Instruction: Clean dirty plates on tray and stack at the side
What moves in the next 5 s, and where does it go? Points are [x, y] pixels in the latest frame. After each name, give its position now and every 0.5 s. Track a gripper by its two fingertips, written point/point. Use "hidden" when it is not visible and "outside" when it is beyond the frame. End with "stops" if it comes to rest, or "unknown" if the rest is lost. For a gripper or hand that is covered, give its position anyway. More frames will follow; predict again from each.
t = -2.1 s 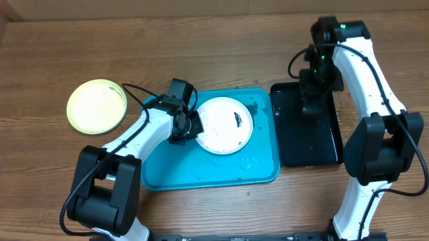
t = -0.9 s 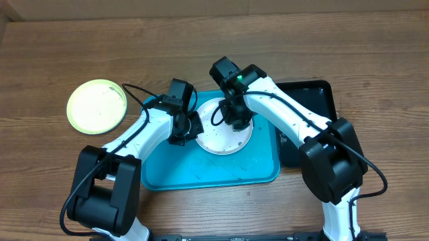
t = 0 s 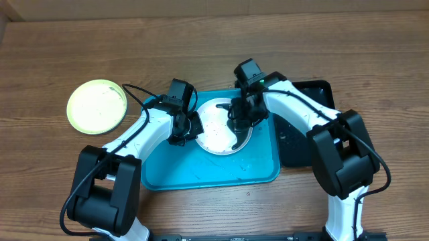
green sponge: [239, 125] [217, 133] [241, 102] [232, 103] [223, 105] [226, 109] [232, 114] [242, 99] [290, 102] [305, 114] [308, 117]
robot's right gripper: [240, 120]/[240, 120] [213, 137]/[213, 137] [239, 104]/[239, 104] [225, 109]/[225, 109] [224, 107]/[225, 107] [226, 109]/[226, 109] [232, 120]/[232, 120] [236, 104]/[236, 104] [299, 101]/[299, 101] [306, 119]/[307, 119] [312, 118]/[313, 118]

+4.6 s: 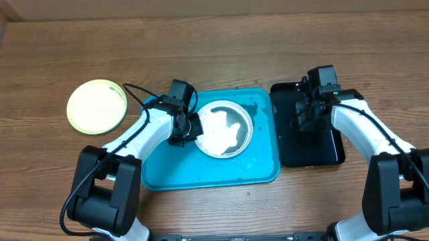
white plate: [225, 129] [224, 129] [224, 129] [224, 129] [223, 130] [226, 104] [258, 93] [293, 98] [312, 100] [302, 94] [302, 94]
robot's left gripper: [193, 136]/[194, 136] [193, 136]/[194, 136] [193, 136]/[194, 136] [191, 139]/[195, 137] [195, 138]/[195, 138] [192, 106]/[192, 106] [229, 91]/[229, 91] [262, 94]/[263, 94] [284, 92]/[284, 93] [280, 88]/[280, 88] [280, 86]/[280, 86]
robot's right gripper: [307, 117]/[308, 116] [312, 118]/[315, 117] [302, 114]/[327, 111] [335, 93]/[366, 98] [347, 94]/[380, 104] stops

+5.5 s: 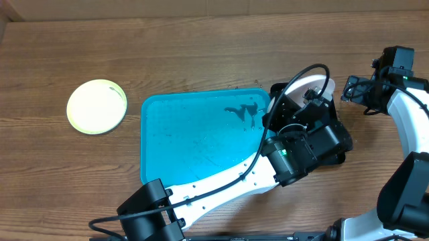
white plate: [302, 98] [294, 93] [251, 80] [131, 77] [80, 100] [86, 102] [93, 105] [97, 106] stops
robot's left gripper: [279, 94]/[279, 94] [274, 95]/[274, 95] [215, 83]/[216, 83] [104, 100]/[104, 100] [61, 122]/[62, 122] [72, 123]/[72, 123] [76, 128]/[93, 107] [108, 99]/[129, 82] stops

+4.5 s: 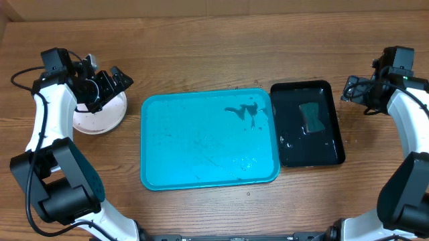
robot's right gripper: [347, 94]/[380, 104] [346, 90]/[379, 100] [350, 70]/[398, 74] [373, 151]/[428, 149] [334, 136]/[382, 124] [308, 138]/[344, 128] [303, 141]/[336, 133] [303, 141]/[336, 133] [303, 141]/[336, 133] [320, 134]/[357, 135] [322, 134]/[361, 135]

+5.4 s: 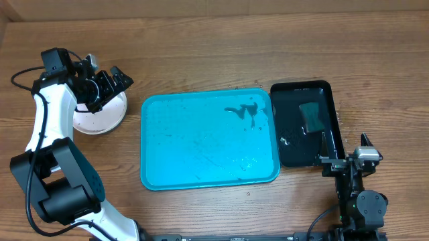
robot's left gripper: [111, 98]/[132, 81] [109, 99]/[131, 82] [74, 71]/[109, 57] [96, 118]/[133, 109] [105, 110]/[146, 112] [112, 126]/[151, 129] [125, 142]/[159, 141] stops

